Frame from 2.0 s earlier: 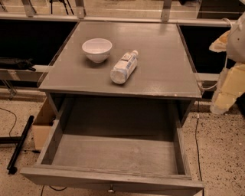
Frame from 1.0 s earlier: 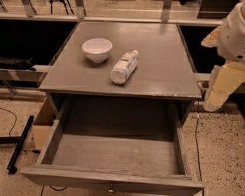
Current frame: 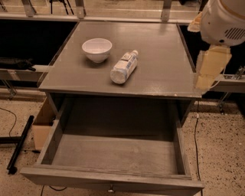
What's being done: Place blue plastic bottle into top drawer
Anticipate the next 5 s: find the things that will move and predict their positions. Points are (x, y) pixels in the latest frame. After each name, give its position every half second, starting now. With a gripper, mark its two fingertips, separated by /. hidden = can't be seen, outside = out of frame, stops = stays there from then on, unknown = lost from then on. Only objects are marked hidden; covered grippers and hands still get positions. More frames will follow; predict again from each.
robot gripper: (188, 29)/(200, 92) (185, 27)/(196, 86) (178, 26)/(191, 80) (171, 21)/(184, 74) (165, 16)/(177, 69) (158, 12)/(169, 66) (151, 11)/(164, 64) (148, 4)/(158, 55) (138, 2)/(149, 49) (136, 2)/(148, 49) (132, 2)/(148, 49)

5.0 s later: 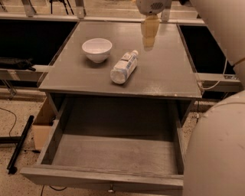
robot gripper: (132, 2)/(148, 49) (128, 2)/(148, 49) (125, 4)/(147, 51) (125, 6)/(147, 52) (124, 6)/(147, 52) (118, 5)/(147, 50) (116, 4)/(147, 49) (118, 10)/(148, 52) (121, 16)/(151, 55) (121, 20)/(150, 59) (118, 28)/(145, 67)

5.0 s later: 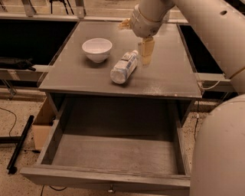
robot gripper: (118, 28)/(145, 67) (118, 29)/(145, 66) (116, 29)/(146, 66) (115, 29)/(147, 64) (114, 29)/(147, 64) (110, 34)/(147, 62) (108, 39)/(146, 65) (108, 40)/(146, 66) (107, 43)/(145, 67) (106, 47)/(144, 70) (108, 54)/(143, 74)

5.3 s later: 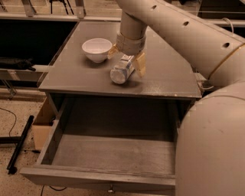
blue-labeled plastic bottle: (124, 67) (125, 68) (125, 68) (126, 68) (128, 69) (139, 61) (148, 51) (151, 54) (154, 57) (158, 72) (163, 86)
robot gripper: (108, 58)/(142, 77) (115, 63)/(133, 76) (116, 64)/(132, 75) (117, 64)/(133, 75) (119, 65)/(135, 76) (130, 57)/(147, 70) (140, 47)/(156, 61) (143, 50)/(159, 65) (146, 53)/(162, 69) (150, 66)/(167, 83) (154, 80)/(172, 98)

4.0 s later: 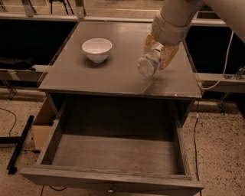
blue-labeled plastic bottle: (154, 57) (158, 72) (163, 86) (166, 95) (165, 104) (169, 129) (171, 146) (168, 157) (161, 162) (153, 165) (139, 164)
robot gripper: (146, 53)/(162, 69) (150, 66)/(167, 83) (154, 80)/(172, 98) (156, 88)/(175, 108) (154, 96)/(173, 116) (156, 120)/(178, 142) (157, 135)/(181, 158) (154, 145)/(179, 169) (148, 151)/(173, 174) (142, 154)/(165, 176) (129, 155)/(151, 175)

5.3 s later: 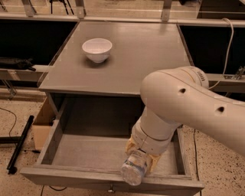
blue-labeled plastic bottle: (138, 162) (133, 151) (131, 143) (128, 140) (120, 142) (114, 144) (113, 144) (112, 143) (109, 145) stops
robot gripper: (127, 154)/(150, 172) (123, 142)/(145, 160) (122, 135)/(142, 152) (120, 132)/(138, 148) (112, 136)/(129, 150) (107, 138)/(123, 151) (106, 137)/(122, 151) (105, 137)/(121, 151) (103, 138)/(118, 152) stops

